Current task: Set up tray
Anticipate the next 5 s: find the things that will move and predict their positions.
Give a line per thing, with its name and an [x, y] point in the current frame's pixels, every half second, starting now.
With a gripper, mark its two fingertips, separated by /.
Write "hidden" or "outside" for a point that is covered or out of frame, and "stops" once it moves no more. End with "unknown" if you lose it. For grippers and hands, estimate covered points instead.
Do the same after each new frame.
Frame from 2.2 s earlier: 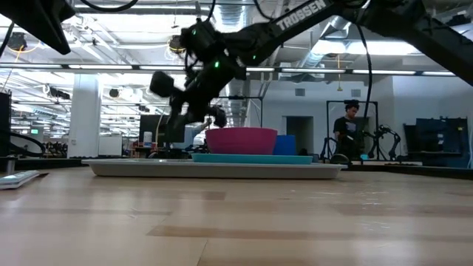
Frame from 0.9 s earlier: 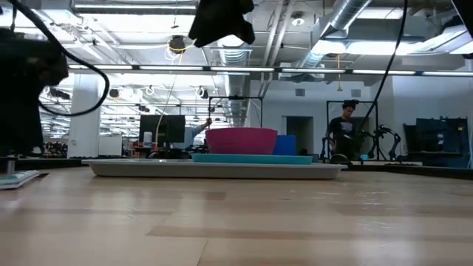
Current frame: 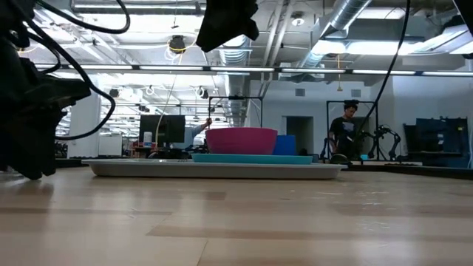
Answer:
light grey plastic utensil: [16, 178] hidden hidden hidden hidden [37, 147] [119, 141] [159, 147] hidden hidden hidden
robot's left gripper: [35, 181]/[47, 177] [27, 130]/[39, 125] outside outside outside [59, 112]/[59, 112] [127, 130]/[128, 130] [170, 141]/[171, 141] [172, 157]/[173, 157] [170, 158]/[171, 158] [165, 163]/[170, 163]
robot's right gripper: [202, 45]/[206, 50] [203, 49]/[206, 53] [204, 66]/[208, 69] [197, 63]/[200, 65] [198, 63]/[201, 66] [207, 68]/[210, 70] [240, 41]/[242, 42] [283, 39]/[283, 39] [295, 52]/[295, 55] [300, 41]/[300, 45] [300, 42]/[300, 46]

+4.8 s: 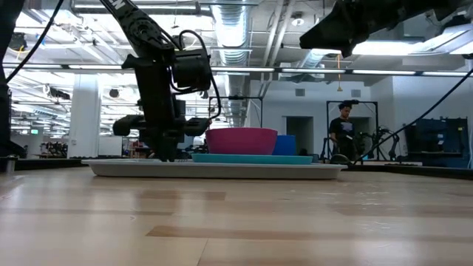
robot's left gripper: [167, 162]/[172, 162] [165, 160]/[169, 161] [145, 69]/[148, 70] [104, 24]/[106, 23] [113, 36]/[113, 34] [110, 43]/[108, 41] [108, 32]/[105, 30] [108, 31]/[104, 29] [112, 47]/[109, 46] [112, 64]/[108, 63] [112, 64]/[108, 63]
robot's right gripper: [300, 42]/[300, 46] [300, 41]/[300, 45] outside/[307, 1] [325, 5]/[323, 11] outside [398, 4]/[389, 12] [391, 12]/[383, 18] [389, 17]/[382, 22] stops

